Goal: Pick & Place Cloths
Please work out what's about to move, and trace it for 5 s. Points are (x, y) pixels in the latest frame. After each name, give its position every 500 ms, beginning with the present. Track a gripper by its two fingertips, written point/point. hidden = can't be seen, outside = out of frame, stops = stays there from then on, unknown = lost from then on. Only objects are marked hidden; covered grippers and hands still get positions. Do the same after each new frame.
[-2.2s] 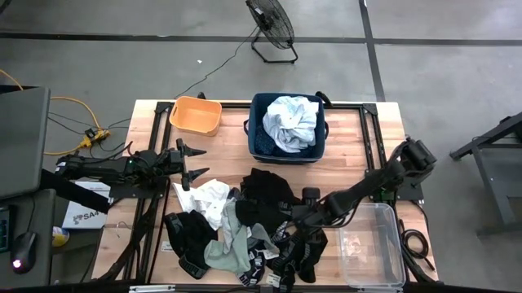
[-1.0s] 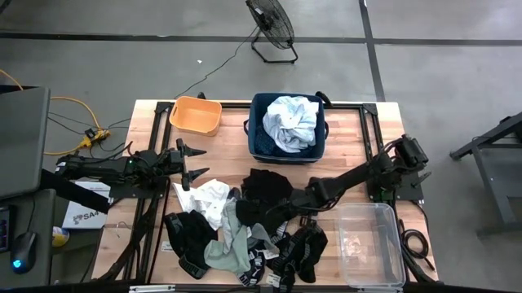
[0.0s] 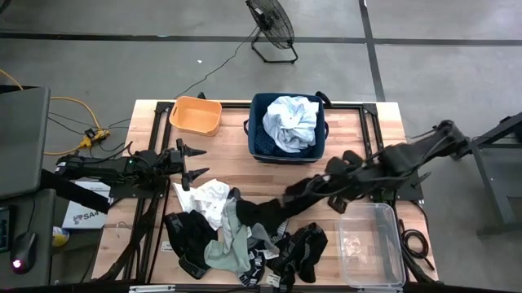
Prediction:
plain black cloth: (304, 195) (330, 182) (338, 178) (344, 199) (350, 219) (350, 228) (347, 230) (344, 231) stops
robot's right gripper: (326, 185)/(326, 185) (347, 166)/(347, 166) (374, 161)/(374, 160) (387, 174)/(387, 174) (391, 223)/(391, 223) (403, 242)/(403, 242) (382, 239)/(382, 239) (374, 236)/(375, 235) (371, 239)/(380, 230) (356, 223)/(366, 215) (349, 213)/(358, 204)

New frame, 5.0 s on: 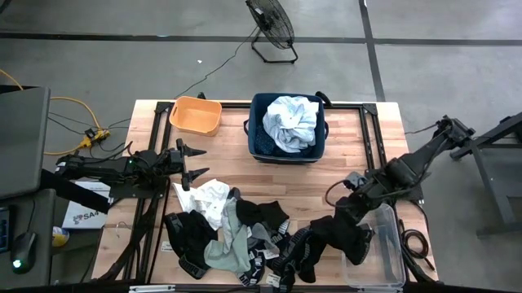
plain black cloth: (343, 231) (343, 231) (343, 231) (343, 234) (344, 234) (347, 238) stops
robot's right gripper: (349, 213)/(358, 204) (350, 208)/(356, 196) (351, 213)/(353, 201) (355, 208)/(355, 207) (363, 213)/(363, 213) (373, 233)/(373, 233) (376, 246)/(376, 246) (369, 246)/(370, 244) (359, 251)/(367, 241) (352, 238)/(360, 230) (332, 233)/(337, 226)

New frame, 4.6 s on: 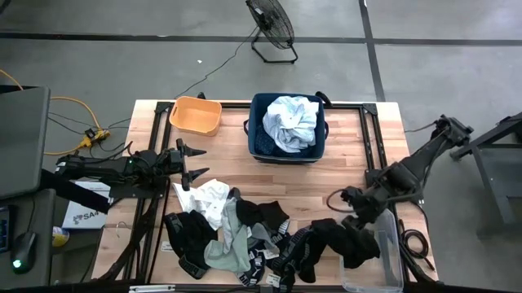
plain black cloth: (347, 242) (347, 242) (347, 242) (347, 242) (347, 242) (348, 242) (349, 241) (350, 239) (360, 242) (365, 244) (365, 245)
robot's right gripper: (348, 234)/(356, 227) (328, 234)/(332, 226) (311, 228)/(311, 217) (321, 236)/(321, 225) (325, 235)/(326, 222) (329, 236)/(329, 227) (328, 233)/(328, 233) (347, 228)/(347, 228) (388, 241)/(388, 241) (384, 253)/(384, 253) (367, 252)/(367, 252)

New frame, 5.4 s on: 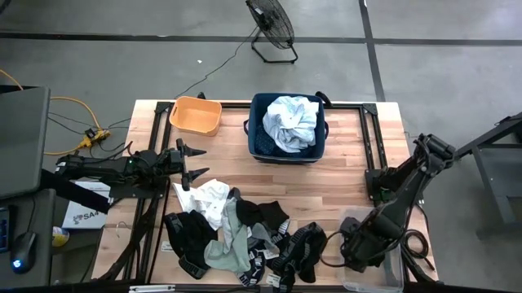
black garment with printed band: (299, 255) (299, 255) (299, 255) (298, 255) (298, 256) (298, 256) (296, 259) (296, 261) (301, 257) (308, 243) (315, 230)
robot's right gripper: (366, 252)/(368, 249) (368, 248)/(377, 238) (334, 223)/(336, 211) (311, 238)/(308, 225) (313, 245)/(308, 232) (305, 249)/(297, 237) (305, 255)/(299, 243) (302, 251)/(302, 250) (310, 247)/(310, 246) (310, 223)/(310, 222) (322, 210)/(322, 210)

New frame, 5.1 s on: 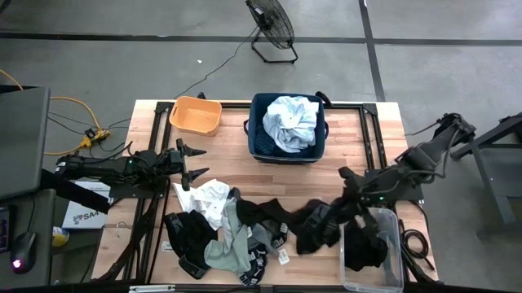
black garment with printed band: (316, 226) (359, 230) (365, 236) (360, 237) (359, 240) (365, 238) stops
robot's right gripper: (331, 214)/(331, 214) (374, 227)/(374, 227) (382, 234)/(382, 234) (366, 242)/(366, 242) (359, 252)/(359, 252) (368, 248)/(368, 247) (366, 254)/(369, 249) (368, 253)/(374, 246) (368, 244)/(372, 239) (356, 223)/(359, 218) (359, 215)/(361, 211)

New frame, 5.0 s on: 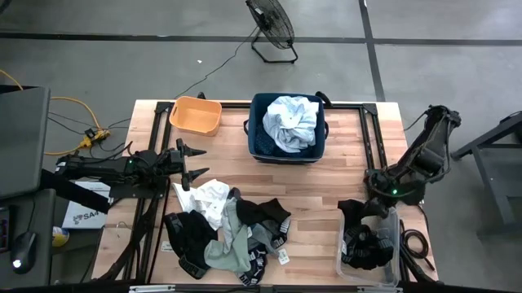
robot's right gripper: (359, 215)/(361, 211) (361, 196)/(361, 188) (352, 203)/(350, 193) (348, 214)/(346, 203) (357, 219)/(357, 219) (364, 230)/(364, 229) (365, 233)/(365, 233) (363, 228)/(363, 228) (363, 230)/(367, 227) (357, 220)/(360, 218) (341, 201)/(342, 194)

